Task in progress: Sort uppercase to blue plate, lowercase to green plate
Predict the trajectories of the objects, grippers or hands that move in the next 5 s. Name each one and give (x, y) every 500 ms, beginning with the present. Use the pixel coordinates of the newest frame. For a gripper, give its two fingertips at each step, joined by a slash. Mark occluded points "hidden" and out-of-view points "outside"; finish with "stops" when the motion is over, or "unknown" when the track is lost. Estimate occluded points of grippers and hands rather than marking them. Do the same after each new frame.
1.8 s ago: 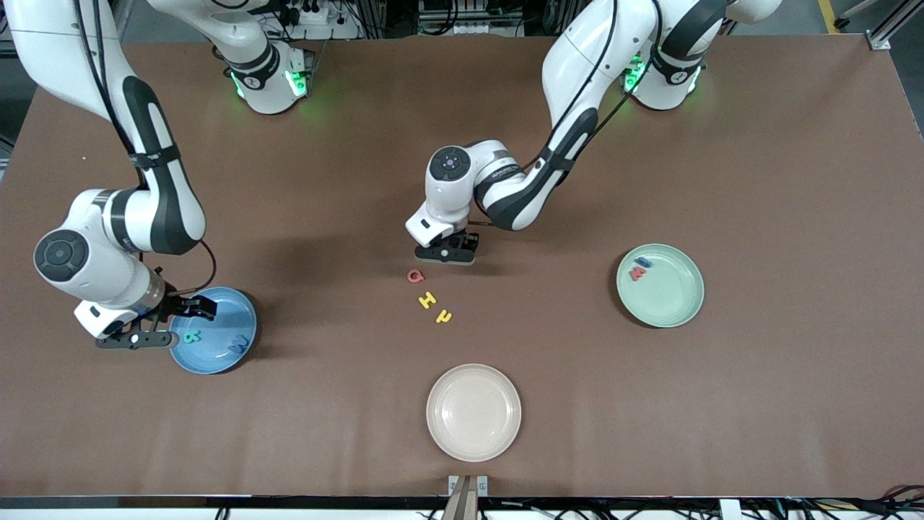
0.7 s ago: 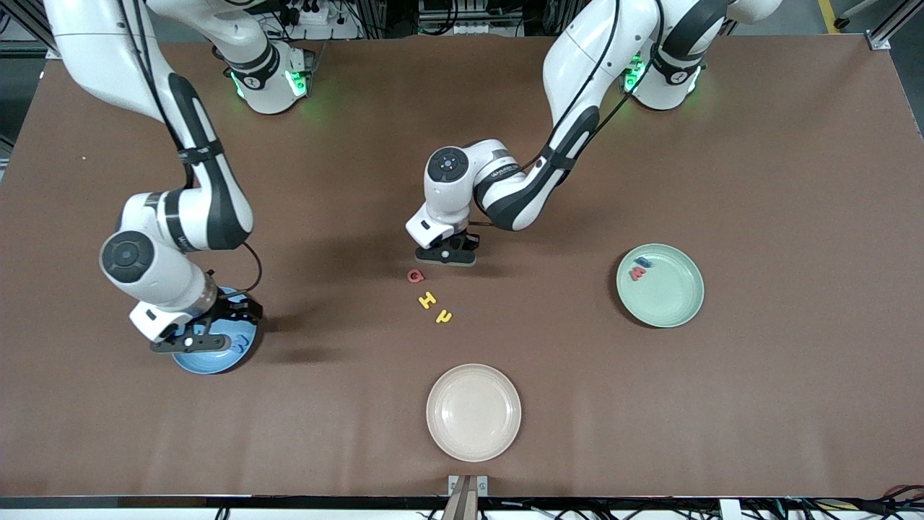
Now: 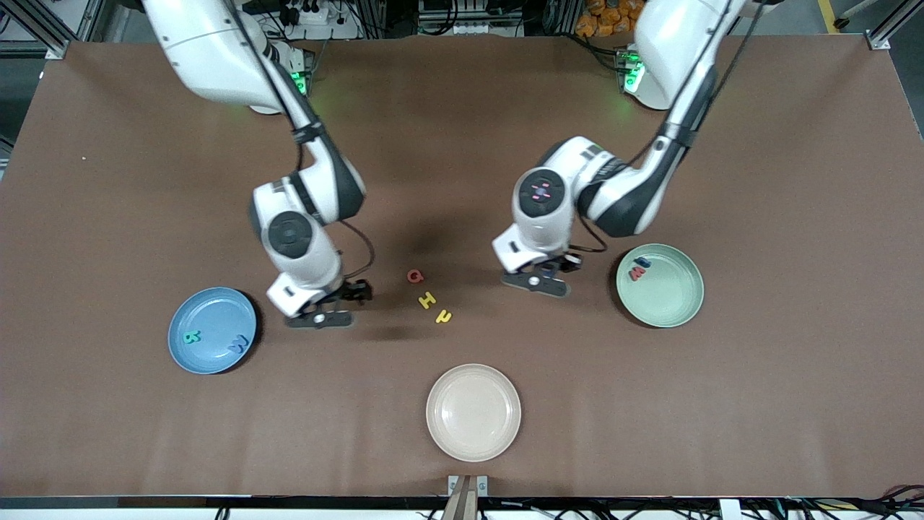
red letter Q: (416, 276) hidden hidden hidden hidden hidden hidden hidden hidden hidden (209, 311)
robot's left gripper: (540, 267)/(552, 270) (611, 284)/(623, 287) (631, 275)/(642, 278) (637, 262)/(648, 265) (638, 255)/(649, 258) (635, 263)/(653, 267) (619, 261)/(658, 272) (553, 274)/(592, 279) (491, 293)/(530, 300) (460, 319)/(499, 329) (433, 310)/(471, 321)
robot's right gripper: (319, 303)/(359, 301) (390, 292)/(428, 281) (397, 293)/(428, 271) (401, 286)/(430, 264) (409, 283)/(431, 266) (414, 281)/(425, 272) (376, 299)/(389, 292) (282, 325)/(298, 319) (217, 331)/(234, 326) (164, 326)/(182, 321) (164, 325)/(205, 313)

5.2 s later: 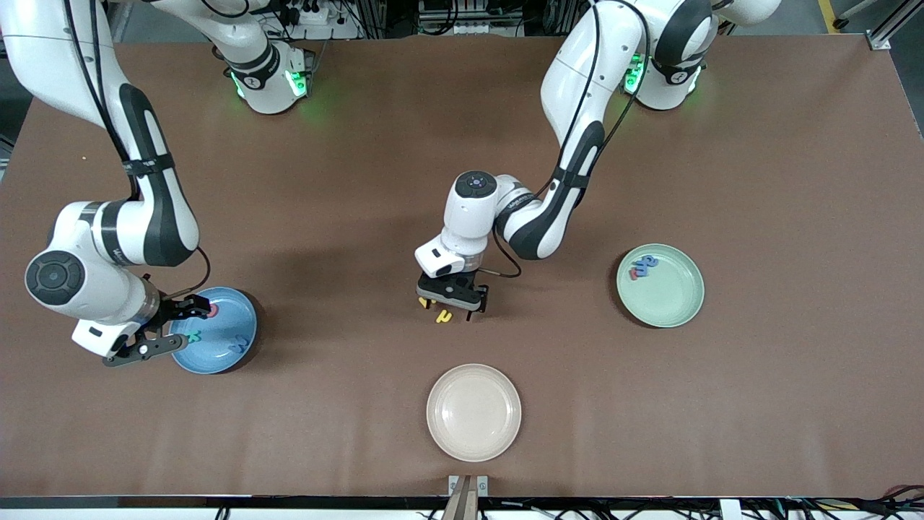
yellow lowercase h: (443, 316) (443, 316) (443, 316) (443, 316) (443, 316) (444, 317) (446, 318) (446, 318) (448, 317) (460, 313) (492, 306)
robot's left gripper: (428, 308)/(466, 318) (427, 312)/(464, 322) (429, 314)/(465, 325) (435, 318)/(462, 326) (437, 320)/(459, 327) (439, 321)/(456, 327) (434, 318)/(452, 323) (437, 319)/(452, 323) (441, 320)/(450, 323) (454, 317)/(464, 320) (493, 303)/(503, 306)
robot's right gripper: (159, 328)/(203, 315) (153, 328)/(198, 317) (152, 329)/(197, 317) (152, 329)/(197, 318) (154, 329)/(199, 318) (168, 329)/(212, 318) (178, 327)/(223, 315) (176, 329)/(221, 317) (176, 329)/(221, 317) (176, 329)/(221, 317) (191, 327)/(236, 317)

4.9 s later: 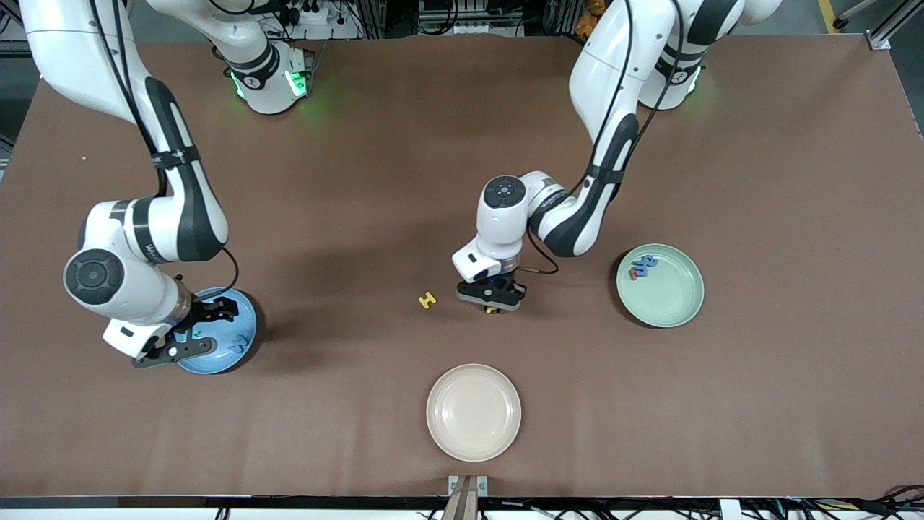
yellow lowercase h: (492, 306) hidden hidden hidden (650, 286) stops
robot's left gripper: (487, 307)/(497, 310) (544, 274)/(555, 278) (620, 271)/(630, 275) (658, 284)/(667, 290) (638, 277)/(665, 293) (668, 278)/(709, 294) (758, 271)/(813, 281) (816, 255)/(879, 261) (807, 248)/(870, 250) (800, 227)/(863, 226) (788, 225)/(851, 224)
robot's right gripper: (185, 328)/(230, 318) (249, 320)/(292, 307) (328, 309)/(365, 287) (384, 302)/(417, 280) (413, 299)/(445, 279) (411, 310)/(443, 290) (411, 312)/(443, 292) (417, 309)/(434, 299) (417, 310)/(429, 302) (330, 342)/(344, 336) (232, 358)/(247, 351)

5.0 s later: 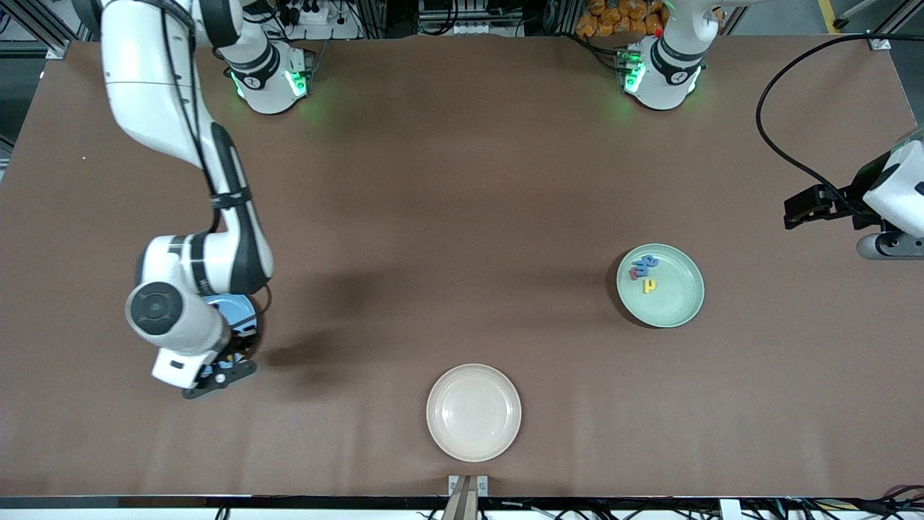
robot's left gripper: (788, 225)/(852, 224) (778, 223)/(843, 224) (778, 223)/(843, 223) (796, 224)/(862, 222) (800, 224)/(865, 222) (798, 224)/(864, 222) (794, 224)/(859, 222) (787, 225)/(851, 221) (777, 231)/(836, 222) (778, 245)/(837, 237) (765, 240)/(824, 235)
robot's right gripper: (228, 357)/(243, 351) (193, 340)/(212, 332) (177, 332)/(221, 318) (156, 291)/(203, 282) (105, 243)/(159, 235) (41, 209)/(102, 204) (40, 192)/(103, 192) (41, 191)/(104, 191) stops

